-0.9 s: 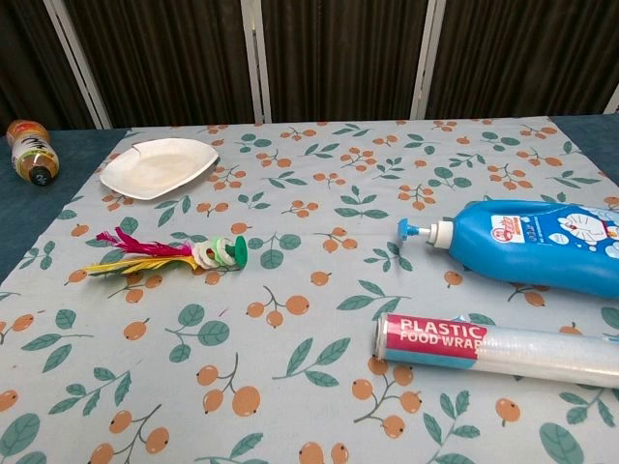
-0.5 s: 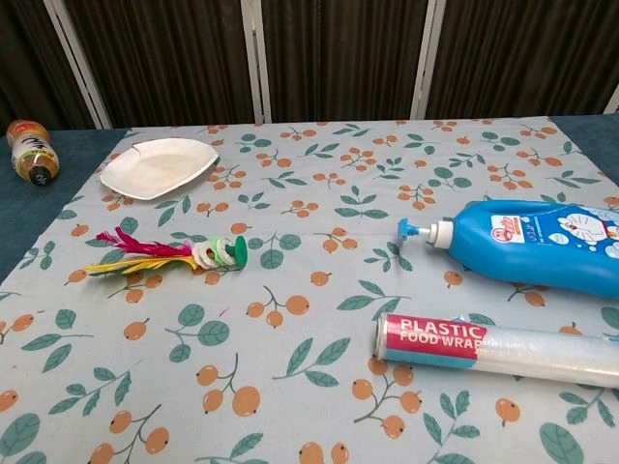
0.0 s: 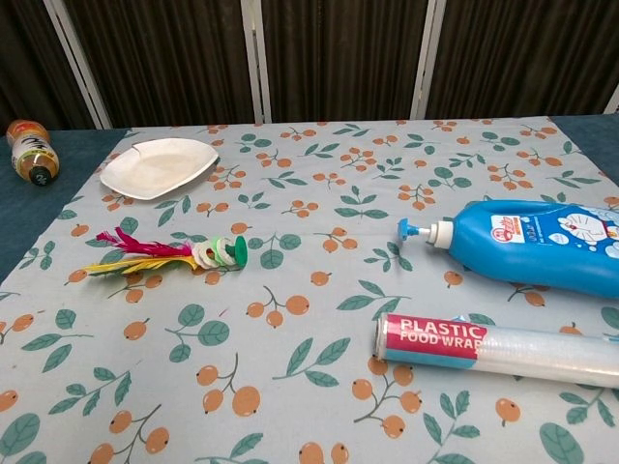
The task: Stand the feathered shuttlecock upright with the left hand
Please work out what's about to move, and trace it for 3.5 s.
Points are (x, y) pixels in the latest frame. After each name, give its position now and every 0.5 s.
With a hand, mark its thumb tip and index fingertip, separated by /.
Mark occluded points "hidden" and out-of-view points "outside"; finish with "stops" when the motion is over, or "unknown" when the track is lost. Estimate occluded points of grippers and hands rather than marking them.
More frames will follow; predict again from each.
colorful feathered shuttlecock: (169, 253) (169, 253) (169, 253) (169, 253) (173, 252) (195, 220) (246, 216) (266, 210)
left robot hand: outside (19, 218)/(33, 194) (74, 236)/(82, 219) (111, 245)/(114, 237) (115, 243)/(120, 237) (146, 177)/(151, 173) (170, 116)/(178, 119) (133, 131)/(147, 129)

